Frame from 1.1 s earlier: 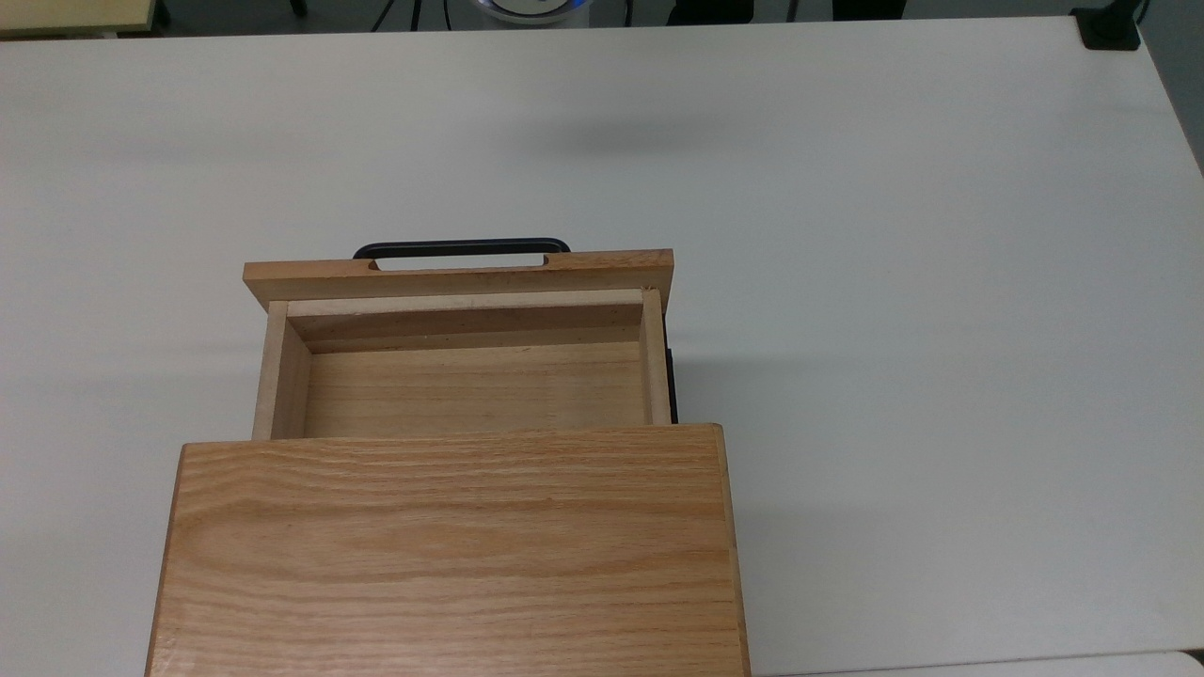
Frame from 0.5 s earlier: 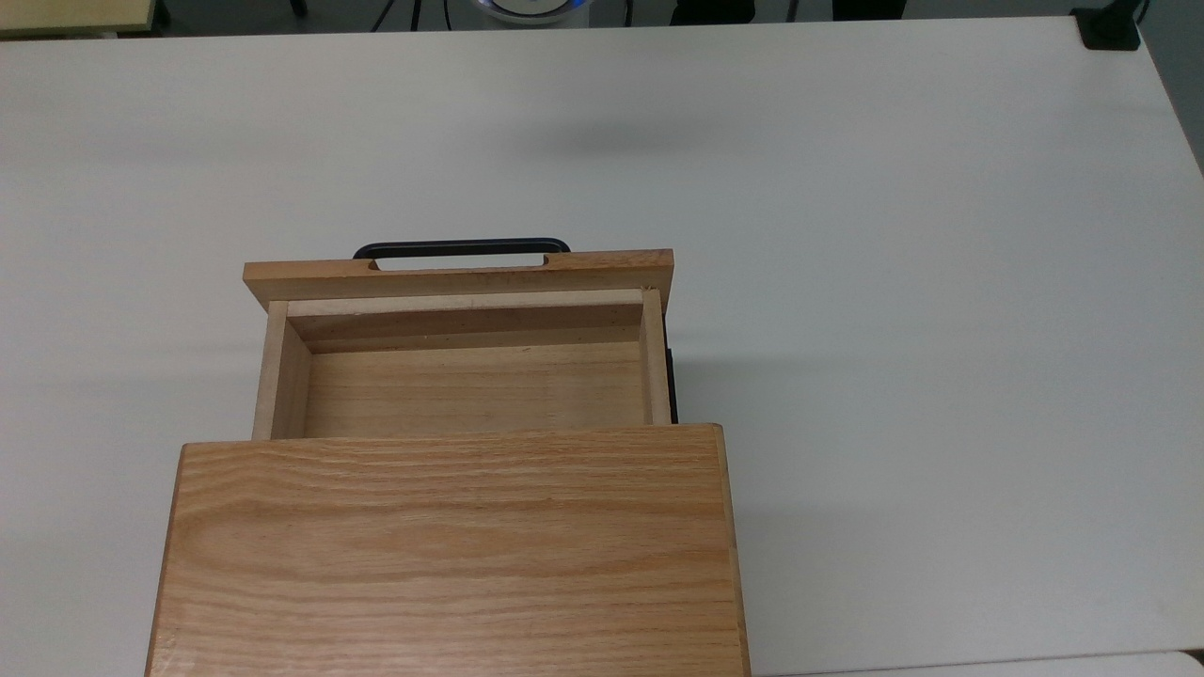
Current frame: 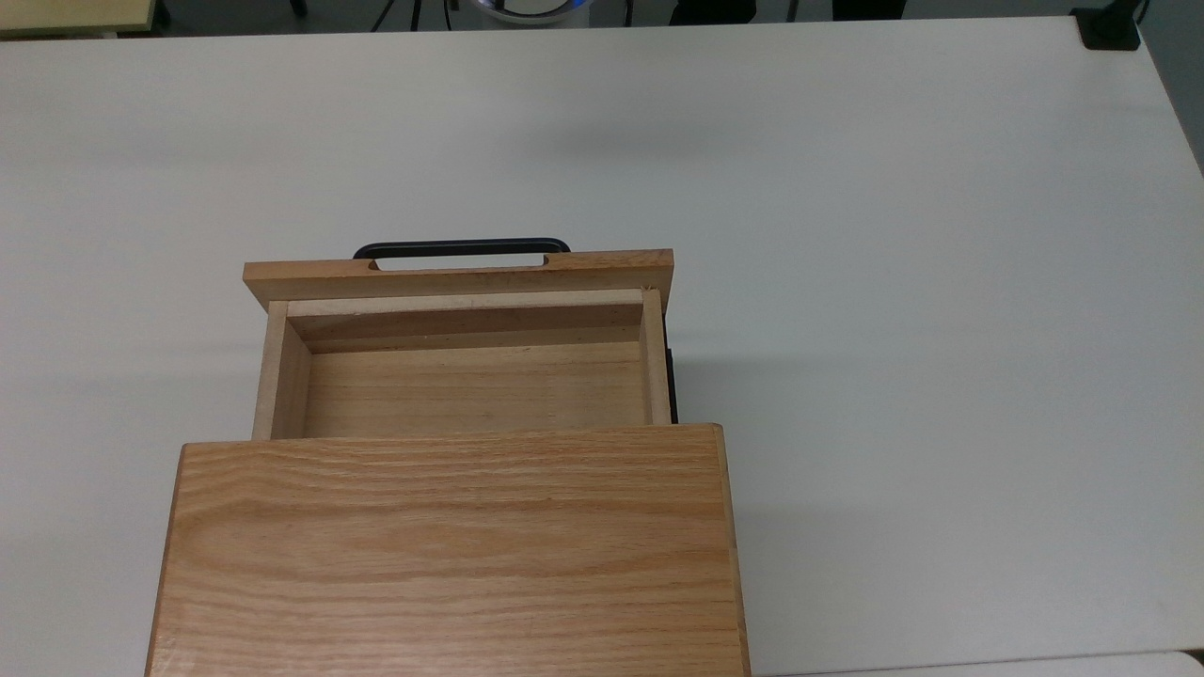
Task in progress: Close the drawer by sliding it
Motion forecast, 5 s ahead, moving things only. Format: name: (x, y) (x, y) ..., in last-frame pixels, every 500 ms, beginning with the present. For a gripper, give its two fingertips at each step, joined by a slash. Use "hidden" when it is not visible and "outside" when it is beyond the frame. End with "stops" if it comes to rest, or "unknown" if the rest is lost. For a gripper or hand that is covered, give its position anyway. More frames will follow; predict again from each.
wooden drawer with black handle: (463, 372) (463, 372) (463, 372) (463, 372) (460, 446) (457, 540) (457, 560) stops
gripper: (457, 12)/(499, 11) (472, 39)/(477, 39) (477, 158)/(481, 158) (469, 266)/(473, 266) (446, 337)/(450, 338) (443, 428)/(448, 429) (446, 447)/(451, 447) (455, 385)/(459, 385) (447, 180)/(451, 180) (481, 13)/(486, 13) outside/(528, 4)

